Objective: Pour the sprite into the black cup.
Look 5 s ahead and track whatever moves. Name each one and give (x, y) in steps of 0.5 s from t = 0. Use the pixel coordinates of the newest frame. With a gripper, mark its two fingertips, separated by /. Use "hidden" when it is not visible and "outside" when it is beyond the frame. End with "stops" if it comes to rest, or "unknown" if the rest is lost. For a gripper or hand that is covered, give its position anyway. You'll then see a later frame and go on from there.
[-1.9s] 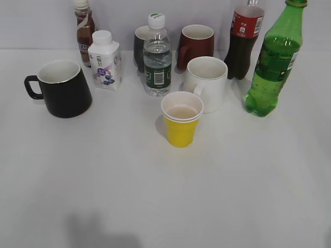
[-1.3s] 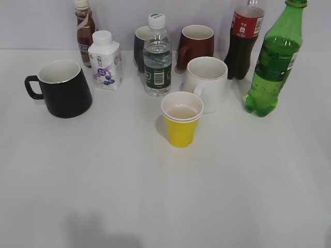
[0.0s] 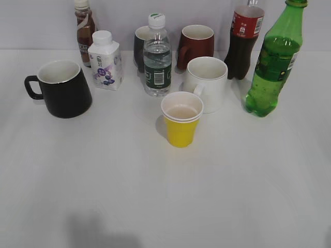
black mug with white interior: (62, 88) (62, 88) (62, 88) (62, 88) (63, 90) (47, 61) (52, 54) (73, 66) (93, 77) (119, 84) (140, 90)
green Sprite bottle: (275, 61) (275, 61) (275, 61) (275, 61) (275, 61) (275, 61) (273, 57) (269, 50) (266, 44) (246, 35) (228, 29)
robot's left gripper: outside outside (15, 94)/(31, 95) (26, 84)/(38, 85) (35, 78)/(37, 79) (16, 41)/(18, 42) (7, 27)/(10, 27) (27, 42)/(29, 43) (56, 40)/(58, 41) (103, 52)/(106, 54) (115, 53)/(117, 54)
robot's right gripper: outside outside outside outside outside outside (276, 79)/(311, 74) (249, 57)/(278, 55) (253, 44)/(275, 38) (220, 50)/(236, 26) (217, 41)/(221, 10)

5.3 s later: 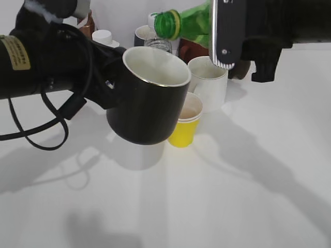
black mug with white interior: (146, 95) (146, 95) (146, 95) (146, 95) (146, 93) (147, 91) (126, 85) (71, 73) (72, 86) (75, 100) (76, 103)
green Sprite bottle: (228, 27) (232, 22) (232, 19) (232, 17) (231, 22) (231, 28) (249, 36) (295, 45) (293, 45) (288, 45) (286, 50)
robot's left gripper: (124, 57)/(126, 59) (124, 57)/(126, 59) (124, 58)/(126, 59) (124, 58)/(126, 60) (124, 59)/(126, 61) (124, 58)/(126, 60) (119, 41)/(121, 42) (41, 54)/(43, 55) (47, 80)/(49, 80) (47, 88)/(50, 89) (34, 108)/(46, 110)
robot's right gripper: (223, 38)/(224, 6) (227, 30)/outside (227, 26)/outside (227, 26)/outside (227, 25)/outside (221, 33)/(221, 2) (215, 52)/(229, 28) (276, 38)/(300, 34) (271, 34)/(294, 30) (266, 35)/(290, 31) (266, 37)/(289, 33)

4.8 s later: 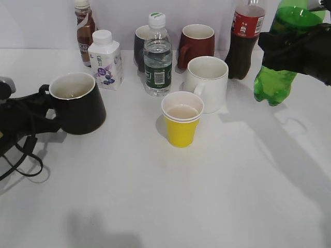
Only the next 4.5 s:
green Sprite bottle: (288, 45) (284, 60) (281, 72) stops
robot's left gripper: (40, 97)/(49, 98) (18, 114)/(31, 115) outside/(9, 97) outside outside stops
robot's right gripper: (266, 35)/(289, 31) (259, 58)/(280, 56) (258, 62)/(293, 53) outside outside stops

